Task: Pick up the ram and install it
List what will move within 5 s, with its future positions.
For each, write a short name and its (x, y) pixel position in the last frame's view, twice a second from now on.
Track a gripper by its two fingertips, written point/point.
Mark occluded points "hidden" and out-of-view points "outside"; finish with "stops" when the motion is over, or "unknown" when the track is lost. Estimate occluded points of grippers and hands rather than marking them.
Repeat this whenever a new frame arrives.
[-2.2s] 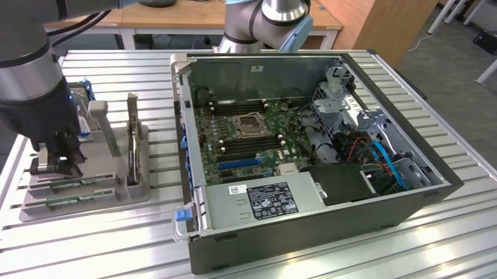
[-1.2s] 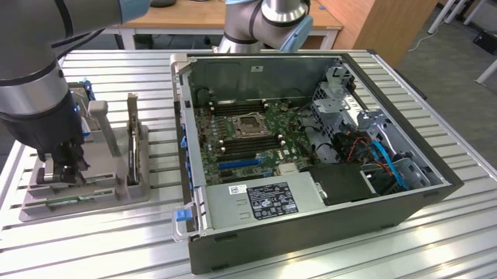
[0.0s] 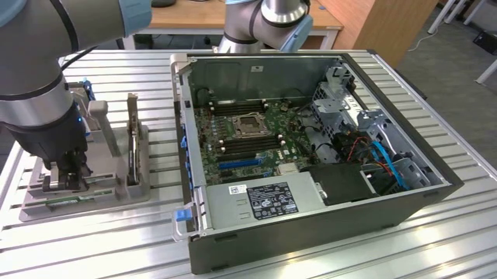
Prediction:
robot gripper: (66, 191)/(71, 176) (67, 194)/(72, 180) (69, 198)/(73, 183) (71, 201)/(75, 186) (70, 202)/(75, 188) (70, 202)/(74, 189) (70, 203)/(74, 191) stops

